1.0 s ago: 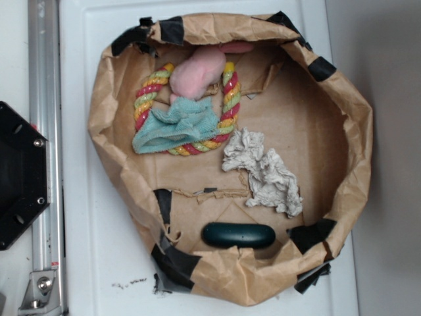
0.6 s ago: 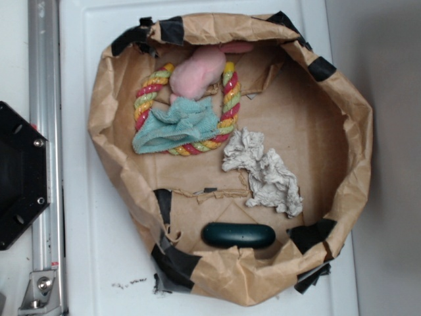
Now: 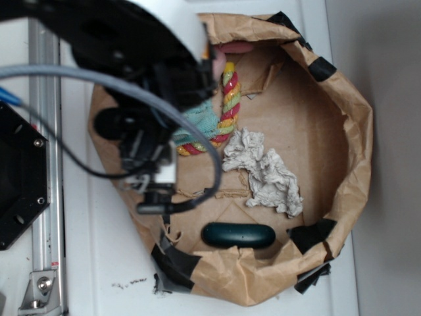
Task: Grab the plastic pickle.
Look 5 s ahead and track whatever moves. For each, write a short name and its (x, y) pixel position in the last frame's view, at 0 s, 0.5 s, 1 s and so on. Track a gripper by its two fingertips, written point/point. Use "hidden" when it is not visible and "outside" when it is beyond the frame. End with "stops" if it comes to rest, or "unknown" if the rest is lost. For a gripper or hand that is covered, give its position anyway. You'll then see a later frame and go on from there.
dark green plastic pickle: (238, 235) (236, 236) (227, 244) (217, 251) (212, 255) hidden hidden hidden (210, 265) stops
crumpled white paper: (264, 173) (265, 173) (269, 174) (272, 175) stops
black robot gripper: (141, 134)/(192, 132) (184, 166)/(232, 162) (193, 183)/(242, 178) (202, 200)/(251, 193) (208, 205)/(256, 198) (209, 191)/(256, 186) (207, 186)/(253, 185) (201, 196)/(246, 199) (195, 206)/(239, 213) (185, 220)/(226, 233) (181, 224)/(218, 243)

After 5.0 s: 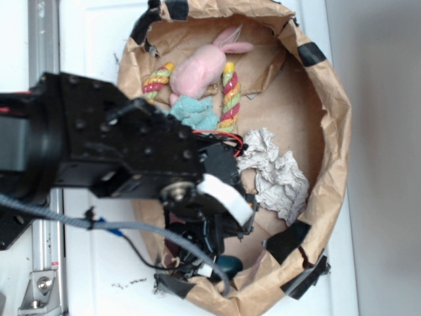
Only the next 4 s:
dark green plastic pickle: (209, 264) (209, 264) hidden hidden (193, 232) (189, 227) (185, 231) (185, 221) (185, 211)
crumpled white paper: (274, 176) (274, 176) (275, 175) (276, 173) (276, 137) (274, 122) stops
multicolored twisted rope: (189, 113) (189, 113) (190, 113) (191, 113) (189, 108) (187, 104) stops
black robot gripper: (181, 224)/(218, 243) (188, 229)/(223, 251) (202, 227)/(238, 246) (217, 223)/(256, 239) (218, 190)/(261, 197) (212, 185)/(257, 183) (187, 215)/(230, 209) (181, 217)/(218, 213) (184, 211)/(216, 207)

